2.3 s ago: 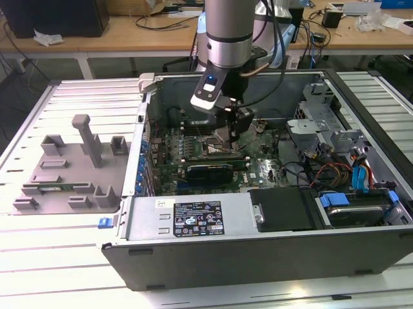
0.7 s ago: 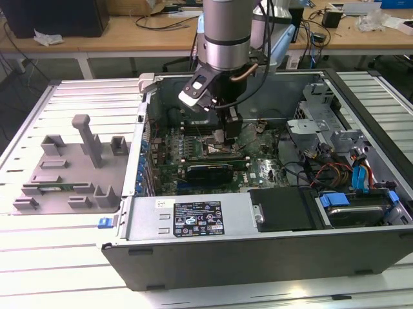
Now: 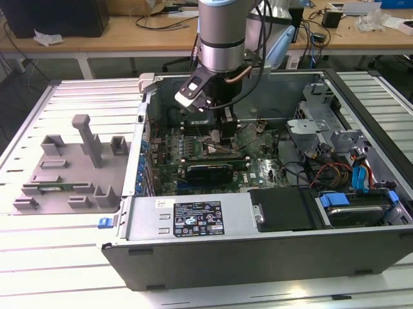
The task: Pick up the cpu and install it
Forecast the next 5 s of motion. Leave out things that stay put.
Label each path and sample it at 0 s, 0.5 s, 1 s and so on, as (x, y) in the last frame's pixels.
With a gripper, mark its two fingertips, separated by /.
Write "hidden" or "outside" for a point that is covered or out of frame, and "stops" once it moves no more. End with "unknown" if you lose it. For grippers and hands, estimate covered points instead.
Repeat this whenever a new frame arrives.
square silver CPU: (221, 136) (220, 136) (220, 137) (219, 140) (218, 142) stops
gripper: (225, 145)/(220, 132) (224, 145)/(221, 132) (224, 146)/(220, 133) (223, 147)/(220, 134) (220, 152)/(217, 139) stops

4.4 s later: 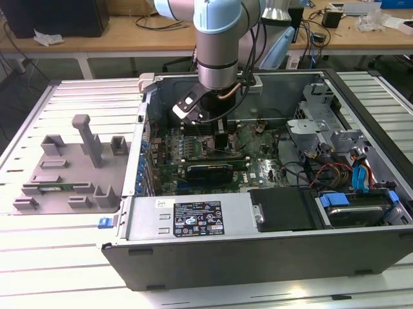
gripper: (219, 153)/(217, 140) (220, 153)/(217, 140) (220, 153)/(218, 140) (220, 153)/(218, 140) (220, 153)/(218, 140) (220, 153)/(218, 139) (221, 150)/(218, 135) (221, 148)/(218, 133) (221, 148)/(218, 133) (220, 145)/(219, 138) (219, 142)/(219, 141)

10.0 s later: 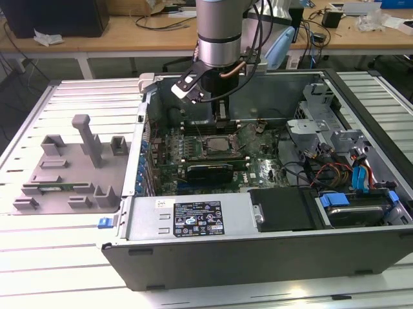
gripper: (220, 134)/(220, 134) (220, 134)/(220, 134) (220, 134)/(220, 134) (220, 131)/(220, 131) (220, 130)/(220, 130) (220, 129)/(220, 128) (220, 126)/(220, 126) (221, 124)/(221, 124) (221, 124)/(221, 124) (223, 124)/(223, 124) (228, 124)/(228, 123)

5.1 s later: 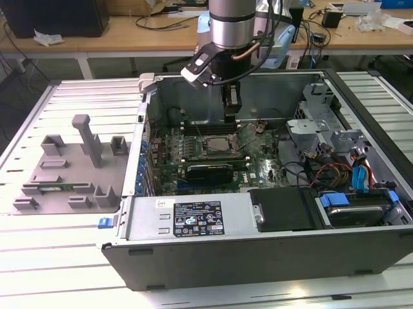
gripper: (229, 123)/(229, 123) (235, 123)/(235, 123) (240, 123)/(240, 123) (245, 123)/(245, 123) (250, 123)/(250, 122) (254, 122)/(254, 122) (259, 123)/(259, 123) (261, 126)/(261, 126) (262, 130)/(262, 129) stops

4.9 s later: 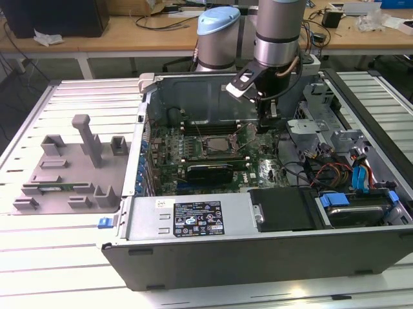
metal CPU socket retention frame: (245, 136) (245, 136) (242, 136) (237, 135) (231, 138) (226, 141) (220, 144) stops
gripper: (262, 133)/(262, 133) (261, 133)/(261, 133) (257, 133)/(257, 133) (250, 133)/(250, 133) (240, 134)/(240, 134) (238, 134)/(238, 134) (235, 134)/(235, 134) (235, 136)/(235, 136) (229, 137)/(229, 137) stops

